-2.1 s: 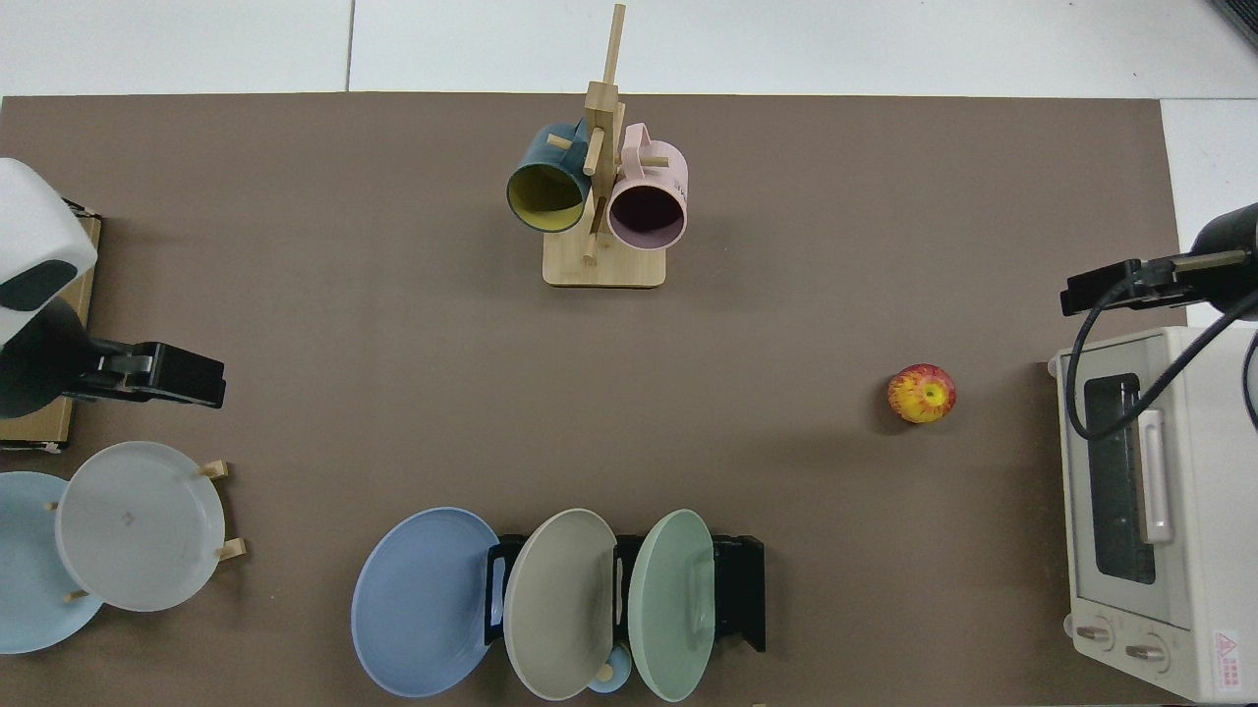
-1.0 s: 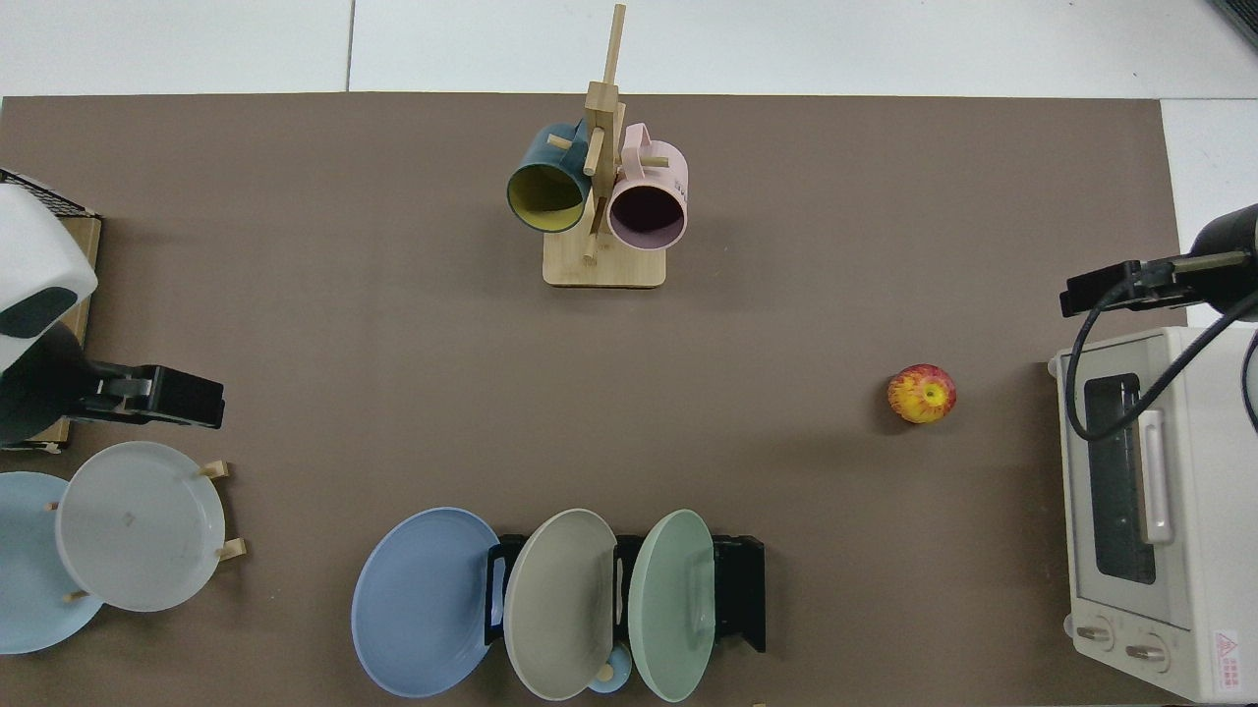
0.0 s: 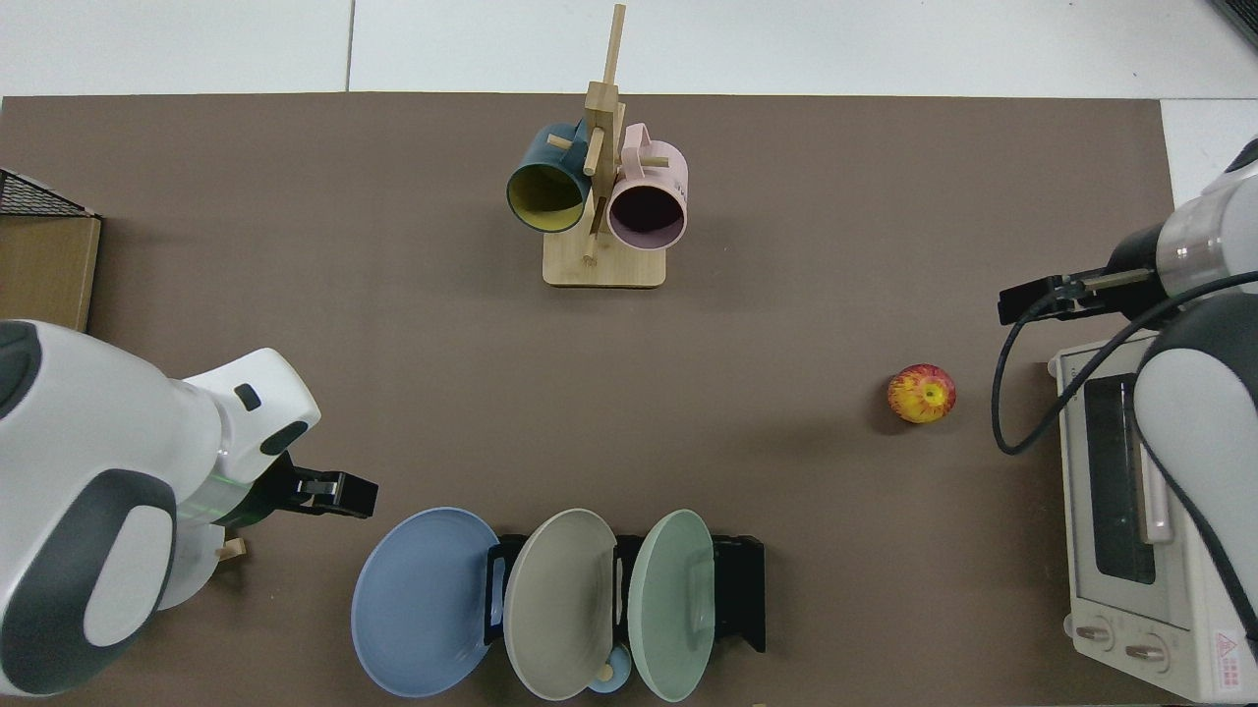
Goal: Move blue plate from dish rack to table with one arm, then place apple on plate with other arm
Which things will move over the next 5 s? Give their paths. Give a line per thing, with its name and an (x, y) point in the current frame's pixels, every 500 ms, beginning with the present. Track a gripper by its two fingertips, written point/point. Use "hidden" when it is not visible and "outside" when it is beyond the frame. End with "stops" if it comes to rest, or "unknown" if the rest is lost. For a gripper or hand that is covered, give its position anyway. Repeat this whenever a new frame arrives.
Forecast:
blue plate: (427, 601) (427, 601) (431, 602) (443, 602) (422, 571) (402, 496) (429, 422) (493, 391) (549, 393) (557, 391) (568, 395)
red-yellow apple: (920, 393) (920, 393) (920, 393) (920, 393) (920, 393) (920, 393) (932, 382) (961, 361) (996, 361) (989, 362) (959, 367)
robot's left gripper: (360, 506)/(271, 500) (404, 567)/(323, 559) (445, 599)/(370, 587) (421, 593)/(411, 591) (394, 563)/(384, 561) (344, 503)/(333, 503) (392, 402)/(385, 404) (451, 385)/(445, 386) (513, 388)/(506, 388) (523, 385)/(506, 386) (533, 387)/(475, 386)
robot's right gripper: (1099, 304)/(1006, 315) (1034, 339)/(950, 346) (996, 360)/(920, 366) (963, 375)/(894, 381) (949, 386)/(882, 391) (943, 393)/(880, 398) (938, 389)/(885, 394) (977, 362)/(917, 368) (1020, 354)/(952, 361) (1011, 354)/(943, 362) (984, 361)/(915, 367)

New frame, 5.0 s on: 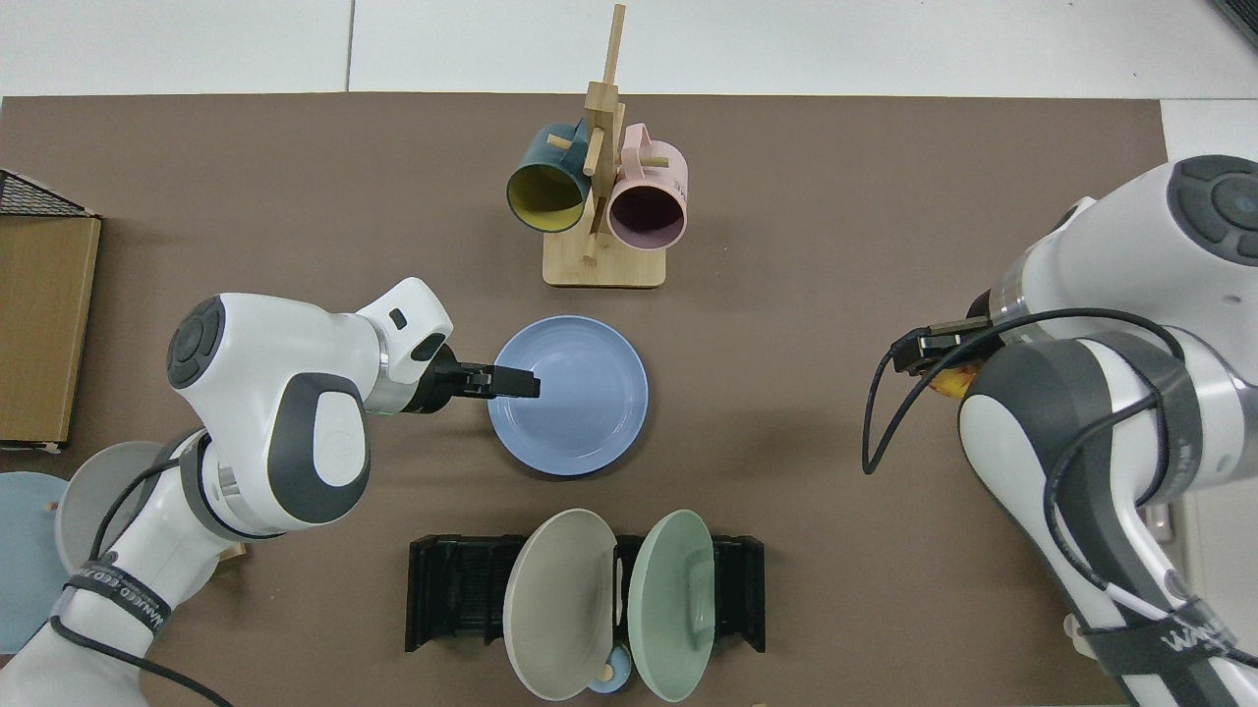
red-yellow apple: (957, 367) (907, 383) (806, 400) (698, 422) hidden hidden hidden hidden hidden (570, 412) (570, 412)
robot's left gripper: (533, 387)/(475, 386) (454, 396)/(381, 380) (326, 408)/(233, 391) (242, 412)/(128, 392) (245, 375)/(134, 355) (240, 373)/(128, 353) (237, 373)/(124, 354) (212, 369)/(97, 354) stops
robot's right gripper: (983, 361)/(914, 367) (936, 379)/(868, 383) (837, 395)/(769, 394) (729, 422)/(665, 415) (646, 449)/(586, 438) (598, 453)/(540, 441) (601, 441)/(545, 430) (602, 418)/(548, 404) (606, 419)/(543, 404) (613, 401)/(542, 382) (692, 352)/(614, 333)

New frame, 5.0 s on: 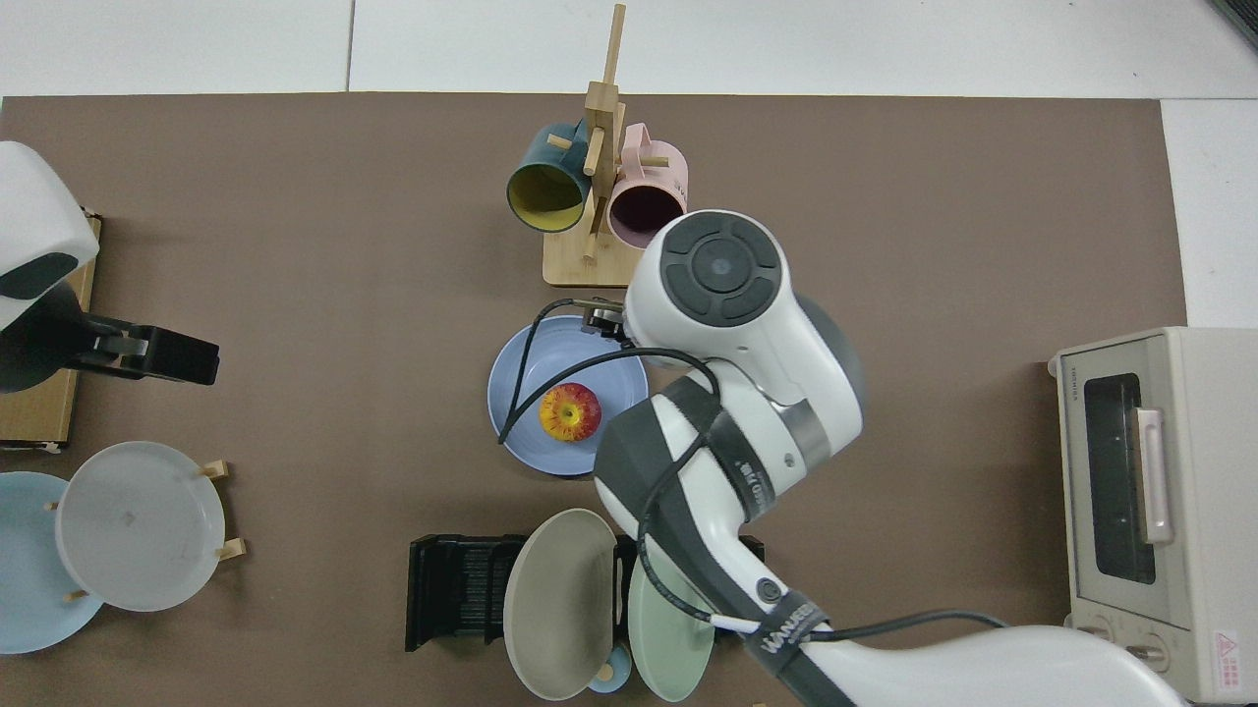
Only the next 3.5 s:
robot's right gripper: (688, 353)/(610, 334) (836, 356)/(753, 352) (974, 338)/(889, 350) (1078, 327)/(985, 340) (1147, 333)/(1051, 340) (1151, 328)/(1053, 335) (1133, 331)/(1036, 341) (1120, 321)/(1025, 328)

